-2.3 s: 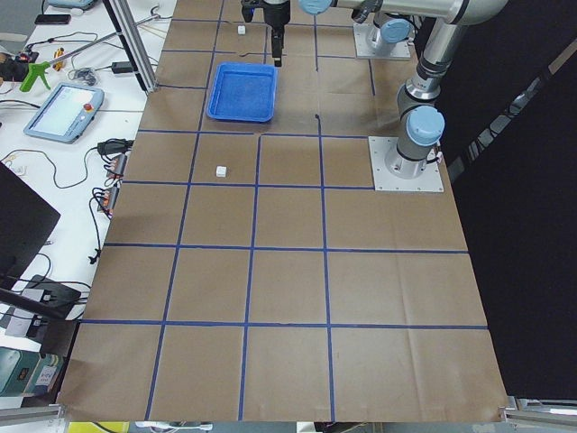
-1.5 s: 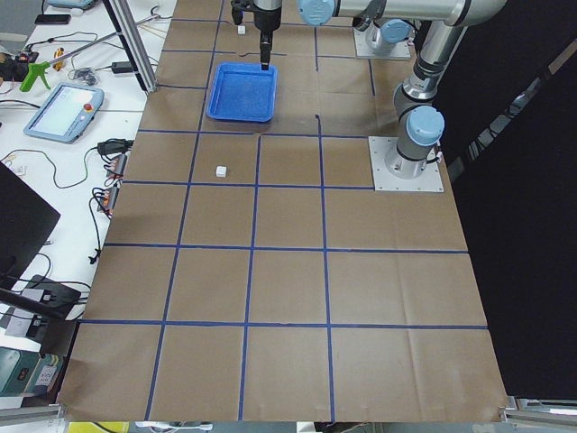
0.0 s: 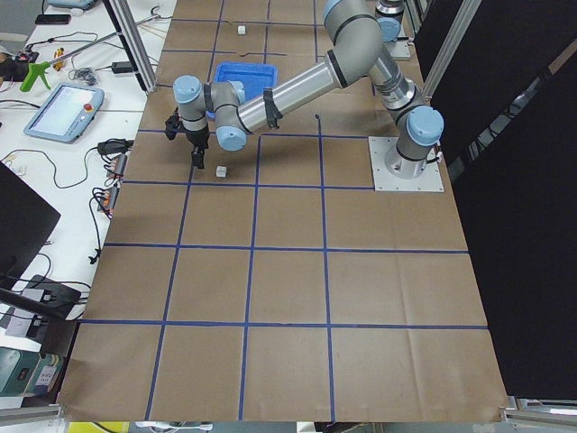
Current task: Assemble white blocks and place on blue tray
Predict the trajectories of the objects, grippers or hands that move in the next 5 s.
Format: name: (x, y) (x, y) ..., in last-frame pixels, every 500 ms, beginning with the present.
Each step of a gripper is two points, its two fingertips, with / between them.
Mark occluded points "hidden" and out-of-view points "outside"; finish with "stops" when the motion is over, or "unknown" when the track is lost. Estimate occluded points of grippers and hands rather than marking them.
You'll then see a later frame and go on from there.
white block: (221, 171) (221, 171) (221, 171) (221, 171) (221, 171) (221, 171) (226, 133) (232, 95) (238, 94) (243, 92) (245, 93)
robot's left gripper: (203, 169)/(207, 151) (213, 177)/(218, 159) (214, 177)/(219, 162) (218, 180)/(223, 166) (222, 180)/(225, 170) (219, 176)/(222, 169) (217, 141)/(222, 135) (228, 102)/(235, 98) (237, 88)/(246, 87) (242, 93)/(250, 93) (243, 99)/(251, 99)
robot's right gripper: outside outside outside outside outside/(230, 1) (249, 13)/(231, 13) (251, 23)/(233, 23) (255, 30)/(237, 30) (255, 32)/(239, 32) (253, 33)/(242, 33) (250, 32)/(242, 32)

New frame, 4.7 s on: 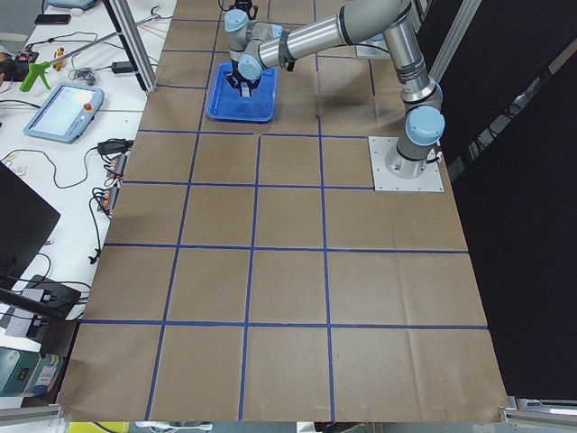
white block: hidden hidden hidden hidden hidden hidden (241, 67) (241, 79) (242, 87) stops
robot's left gripper: (243, 95)/(251, 95) (243, 99)/(251, 99) (240, 99)/(254, 99) (234, 90)/(255, 92) (224, 69)/(247, 72) (224, 56)/(248, 54) (240, 56)/(255, 45) (270, 56)/(275, 39) (273, 64)/(274, 46) (279, 65)/(279, 47) (280, 66)/(280, 48)
robot's right gripper: (252, 33)/(242, 33) (249, 32)/(242, 31) (245, 26)/(238, 25) (247, 15)/(240, 15) (249, 25)/(241, 25) (247, 44)/(239, 43) (247, 66)/(239, 65) (248, 84)/(240, 83) (247, 90)/(240, 88) stops

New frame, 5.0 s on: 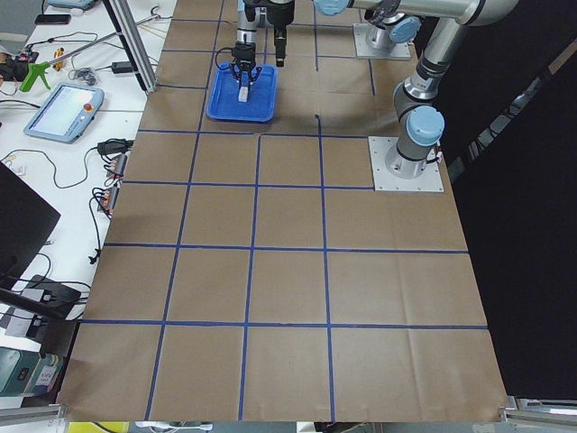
robot's right gripper: (249, 93)/(242, 92) (249, 93)/(242, 92) (249, 93)/(242, 92) (250, 93)/(241, 92) (251, 93)/(241, 92) (251, 93)/(240, 91) (256, 90)/(237, 87) (260, 76)/(241, 73) (259, 47)/(244, 39) (265, 20)/(260, 9) outside

